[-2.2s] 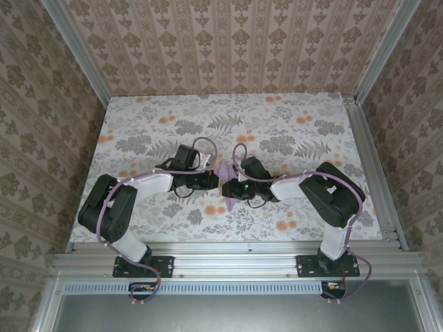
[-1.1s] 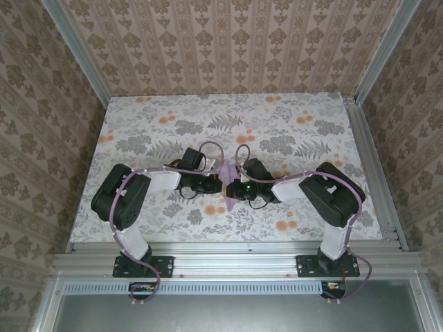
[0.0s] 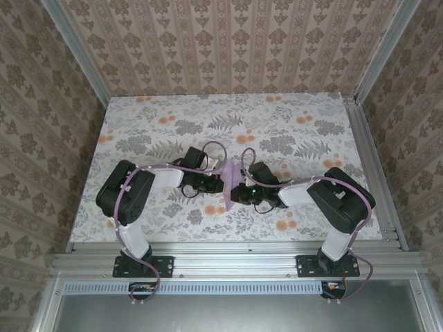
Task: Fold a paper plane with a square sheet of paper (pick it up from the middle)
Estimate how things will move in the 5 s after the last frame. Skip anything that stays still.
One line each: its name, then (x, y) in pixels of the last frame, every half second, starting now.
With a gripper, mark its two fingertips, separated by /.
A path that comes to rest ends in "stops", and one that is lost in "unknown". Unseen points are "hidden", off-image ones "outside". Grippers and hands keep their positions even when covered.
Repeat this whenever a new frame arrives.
robot's right gripper: (229, 197)/(231, 198) (228, 200)/(229, 200) (226, 200)/(227, 200) (224, 202)/(225, 202) (222, 203)/(223, 203) (221, 206)/(222, 206) (219, 206)/(220, 206) (220, 208)/(221, 208) (223, 201)/(225, 201) (221, 205)/(223, 205) (219, 207)/(221, 207)

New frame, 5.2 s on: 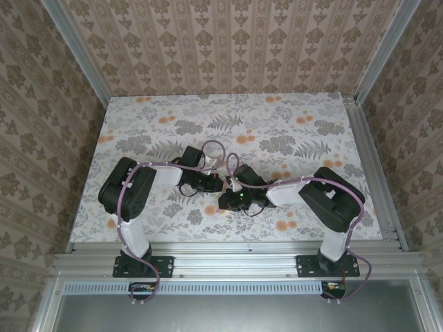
robot's left gripper: (223, 190)/(223, 190) (223, 190)/(223, 190) (223, 190)/(223, 190) (223, 190)/(223, 190) (223, 190)/(223, 190) (223, 190)/(223, 190) (223, 190)/(223, 190) (223, 190)/(223, 190) (224, 187)/(224, 187) (226, 205)/(226, 205) (225, 205)/(225, 205)
robot's right gripper: (218, 207)/(220, 208) (216, 209)/(218, 209) (214, 210)/(216, 210) (222, 198)/(224, 199) (229, 192)/(231, 193) (227, 188)/(229, 189) stops

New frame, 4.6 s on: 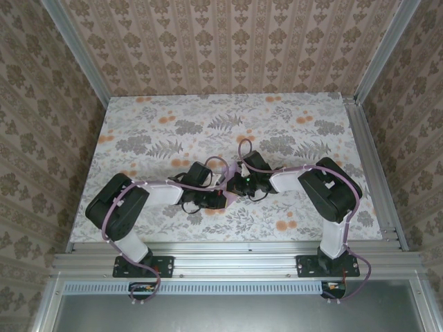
robot's left gripper: (225, 205)/(225, 205) (225, 205)/(225, 205) (221, 205)/(221, 205) (219, 207)/(219, 207) (219, 207)/(219, 207) (219, 207)/(219, 207) (219, 207)/(219, 207) (219, 208)/(219, 208) (219, 208)/(219, 208) (218, 209)/(218, 209) (217, 200)/(219, 200)
robot's right gripper: (226, 191)/(227, 191) (227, 189)/(229, 190) (233, 178)/(234, 179) (235, 173)/(237, 174) (224, 183)/(226, 184) (224, 189)/(226, 190) (228, 181)/(230, 182) (234, 171)/(236, 172) (239, 165)/(241, 166) (241, 167)/(246, 169) (229, 184)/(237, 187)

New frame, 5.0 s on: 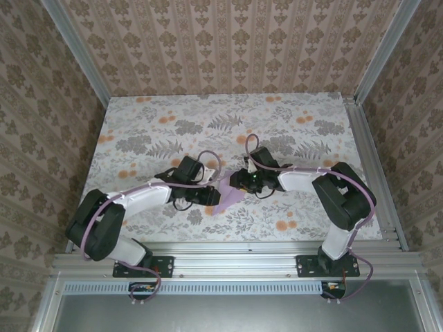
purple folded paper: (229, 190) (229, 191) (229, 191) (228, 191) (228, 186) (226, 182) (224, 183) (224, 183) (228, 178) (228, 167) (226, 161)
robot's left gripper: (217, 200)/(219, 201) (213, 199)/(218, 200) (216, 198)/(220, 198) (219, 197)/(219, 197) (219, 190)/(219, 190) (218, 189)/(218, 189) (216, 190)/(216, 190) (209, 191)/(213, 190) (203, 186)/(211, 185) (207, 185)/(216, 181) (214, 180)/(219, 175)
robot's right gripper: (230, 184)/(237, 187) (226, 187)/(234, 190) (228, 189)/(236, 193) (226, 188)/(234, 192) (223, 186)/(231, 191) (219, 179)/(224, 185) (219, 181)/(223, 186) (221, 185)/(222, 186) (227, 177)/(227, 177) (227, 166)/(227, 166) (224, 159)/(224, 159)

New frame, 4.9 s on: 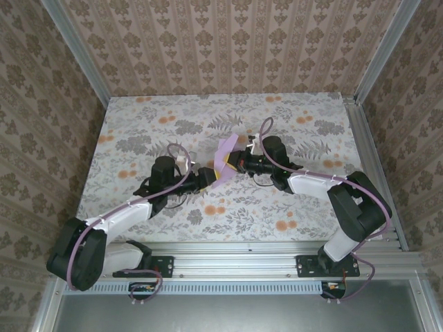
purple folded paper: (226, 162) (226, 160) (227, 157) (227, 158) (226, 159) (222, 160) (206, 158) (213, 168) (224, 175) (224, 178) (223, 180)
robot's left gripper: (212, 181)/(219, 176) (215, 177)/(220, 174) (215, 178)/(222, 172) (218, 172)/(221, 167) (219, 173)/(220, 171) (215, 174)/(216, 174) (194, 175)/(195, 175) (195, 180)/(196, 181) (219, 193)/(224, 199) (215, 189)/(228, 197) (183, 187)/(197, 187)
robot's right gripper: (224, 160)/(224, 160) (224, 159)/(225, 159) (225, 156)/(226, 156) (226, 157)/(226, 158) (227, 158)/(227, 159) (227, 157)/(229, 162) (239, 158)/(244, 164) (252, 157)/(258, 163) (268, 159)/(274, 165) (263, 167)/(269, 173) (221, 183)/(227, 185)

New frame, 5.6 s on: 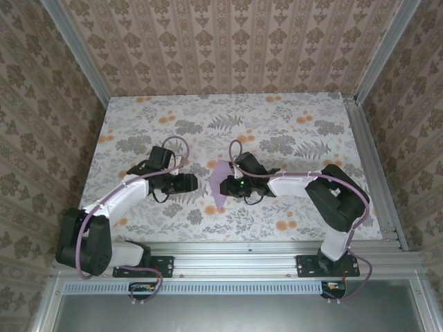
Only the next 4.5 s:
robot's left gripper: (182, 188)/(195, 186) (190, 186)/(202, 184) (208, 189)/(218, 186) (214, 189)/(216, 188) (209, 191)/(215, 190) (213, 188)/(215, 188) (215, 186)/(215, 186) (215, 187)/(215, 187) (216, 187)/(216, 187) (219, 186)/(219, 186)
robot's right gripper: (220, 191)/(223, 192) (228, 196)/(228, 196) stops

